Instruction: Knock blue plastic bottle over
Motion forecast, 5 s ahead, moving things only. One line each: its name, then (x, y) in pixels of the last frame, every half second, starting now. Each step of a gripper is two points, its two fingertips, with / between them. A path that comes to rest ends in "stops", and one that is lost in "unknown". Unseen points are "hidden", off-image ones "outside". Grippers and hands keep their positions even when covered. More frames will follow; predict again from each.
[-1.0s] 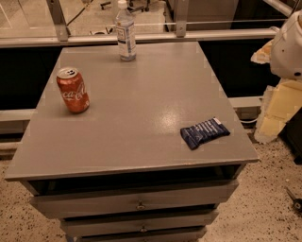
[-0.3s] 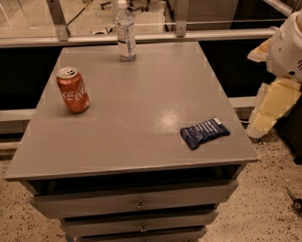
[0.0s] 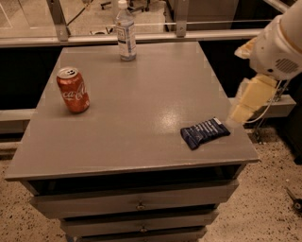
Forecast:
clear plastic bottle with blue and white label: (126, 33) (126, 33) (126, 33) (126, 33) (126, 33) (126, 33) (126, 33) (126, 33) (126, 33) (126, 33) (133, 31)
robot gripper with yellow fingers: (232, 123)/(236, 53) (193, 96)/(209, 37) (165, 68)/(188, 20) (160, 65)/(182, 22) (143, 59)/(165, 26) (128, 54)/(149, 28) (121, 50)/(138, 29) (113, 47)/(129, 28) (109, 43)/(125, 26) (116, 40)/(122, 32) (123, 39)/(129, 30)

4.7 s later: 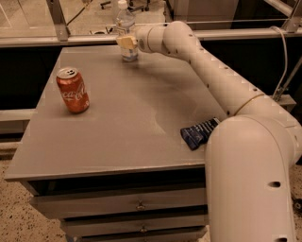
clear plastic bottle with blue and white label: (127, 34) (136, 30) (148, 31) (149, 39) (151, 55) (154, 72) (152, 78) (150, 80) stops
robot gripper with yellow fingers: (117, 40)/(123, 32) (126, 38)/(132, 29) (139, 42)/(144, 30) (144, 51)/(149, 37) (151, 68)/(153, 51) (157, 85)/(155, 65) (156, 90)/(153, 69) (156, 94)/(147, 67) (161, 97)/(147, 57) (163, 98)/(153, 51) (160, 101)/(160, 50)

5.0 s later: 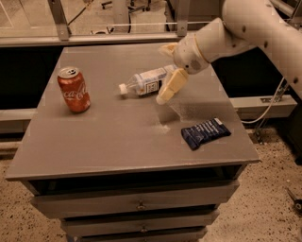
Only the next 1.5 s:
robot gripper with yellow fingers: (160, 101)/(160, 50) (166, 99)/(171, 45) (172, 97)/(182, 41) (176, 95)/(190, 38)

